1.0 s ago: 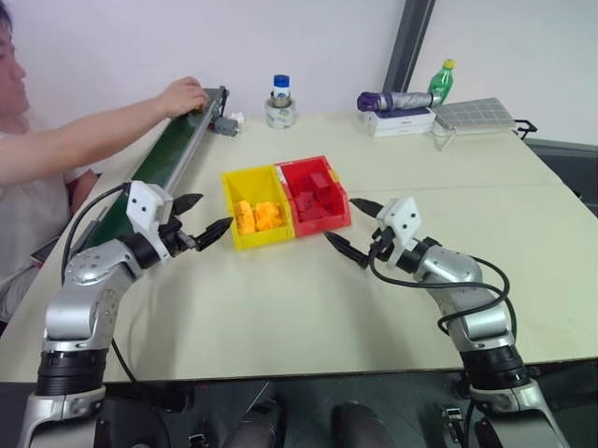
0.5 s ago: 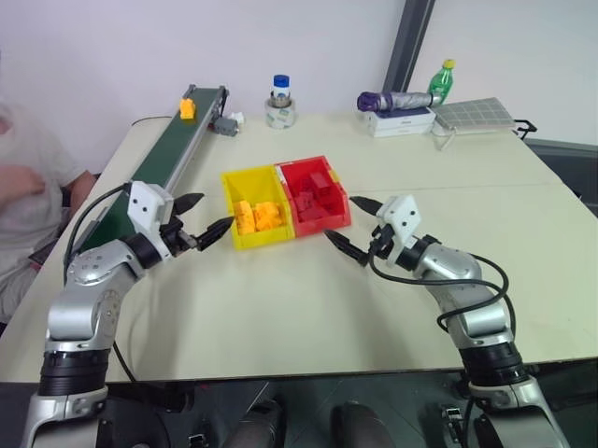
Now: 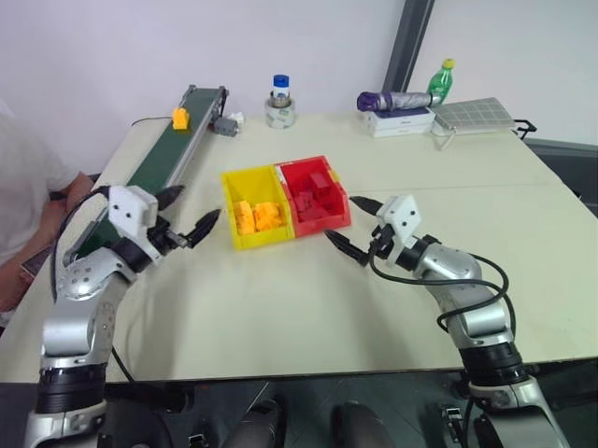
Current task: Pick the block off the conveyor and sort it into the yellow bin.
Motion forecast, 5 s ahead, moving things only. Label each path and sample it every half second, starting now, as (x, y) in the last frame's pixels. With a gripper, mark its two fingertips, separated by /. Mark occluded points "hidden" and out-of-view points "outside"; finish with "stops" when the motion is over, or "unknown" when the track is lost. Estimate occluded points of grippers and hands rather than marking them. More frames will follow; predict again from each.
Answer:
yellow toy block: (180, 119) (177, 129) (166, 141) (157, 155) (147, 170) (134, 186) (122, 201) (161, 172) (244, 176) (255, 185) (252, 199)
left gripper: (185, 186)/(221, 208) (83, 211)/(133, 218) (59, 220)/(108, 220) (69, 220)/(117, 218) (76, 203)/(123, 202) (95, 189)/(136, 190) (111, 197)/(145, 200) (146, 169)/(175, 169) (232, 173)/(258, 174) (232, 173)/(261, 180) (216, 178)/(249, 192)

